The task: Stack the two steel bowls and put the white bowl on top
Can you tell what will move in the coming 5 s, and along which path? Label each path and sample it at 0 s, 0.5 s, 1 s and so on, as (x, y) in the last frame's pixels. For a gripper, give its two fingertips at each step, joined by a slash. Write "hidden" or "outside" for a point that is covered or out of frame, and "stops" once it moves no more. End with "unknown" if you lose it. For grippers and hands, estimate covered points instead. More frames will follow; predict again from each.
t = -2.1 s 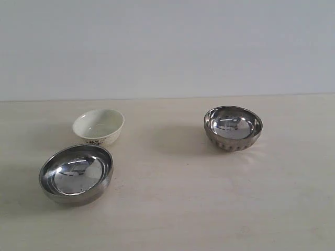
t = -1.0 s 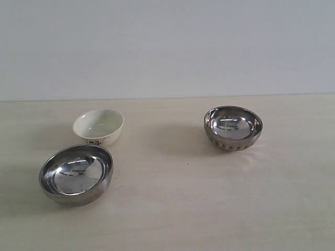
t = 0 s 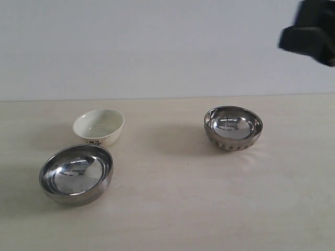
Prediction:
smooth steel bowl: (76, 175) (76, 175) (76, 175) (76, 175) (77, 176) (89, 166) (118, 163) (141, 177) (149, 185) (148, 186) (148, 182)
robot's right gripper: (278, 37)/(287, 40) (143, 121)/(159, 120) (102, 149)/(128, 146) (98, 166)/(122, 161) (97, 179)/(106, 177) (112, 154)/(114, 153) (154, 166)/(156, 165) (163, 172)/(165, 172) (172, 178)/(173, 177) (172, 181)/(173, 181) (169, 182)/(177, 180)

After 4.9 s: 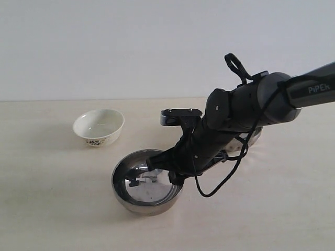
dimpled steel bowl: (233, 128) (233, 128) (233, 128) (233, 128) (233, 128) (231, 129) (220, 125) (206, 119) (156, 136) (142, 156) (143, 166)
robot's right gripper: (171, 179)/(173, 179) (165, 184)/(181, 181) (189, 137)/(205, 136) (255, 105)/(272, 106) (245, 121)/(261, 122) (250, 133)/(253, 133) (256, 121)/(257, 121) (226, 116)/(227, 116) (176, 130)/(177, 130) (165, 150)/(166, 150) (166, 159)/(167, 159)

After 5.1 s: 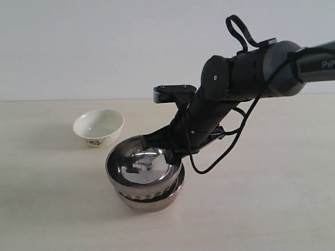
smooth steel bowl: (149, 180) (146, 182) (147, 184) stops
dimpled steel bowl: (144, 167) (145, 174) (146, 177) (147, 179) stops
robot's right gripper: (166, 159)/(167, 158) (158, 163)/(177, 159) (173, 163)/(174, 163) (169, 165)/(179, 162) (157, 122)/(176, 117) (140, 99)/(158, 96) (138, 113)/(157, 112) (127, 108)/(146, 108) (104, 121)/(123, 126) (97, 122)/(114, 128) (90, 120)/(108, 126)

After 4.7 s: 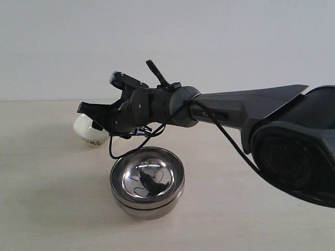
white ceramic bowl: (98, 128) (97, 128) (97, 128) (97, 128) (95, 129) (90, 125) (82, 116) (101, 119) (121, 128) (144, 154) (145, 167)
robot's right gripper: (92, 124)/(109, 130) (90, 109)/(108, 115) (111, 114)/(128, 120) (110, 119)/(126, 125) (110, 129)/(121, 133) (109, 124)/(109, 124) (106, 113)/(106, 113) (115, 125)/(115, 125) (155, 116)/(155, 116) (170, 144)/(171, 144) (167, 156)/(167, 156)

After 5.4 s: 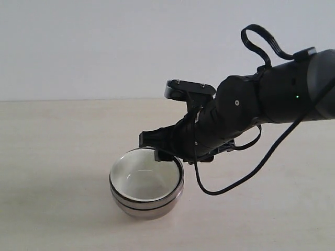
robot's right gripper: (154, 156)/(179, 157) (164, 151)/(175, 150) (183, 134)/(183, 134) (230, 101)/(230, 101) outside outside outside outside outside outside outside

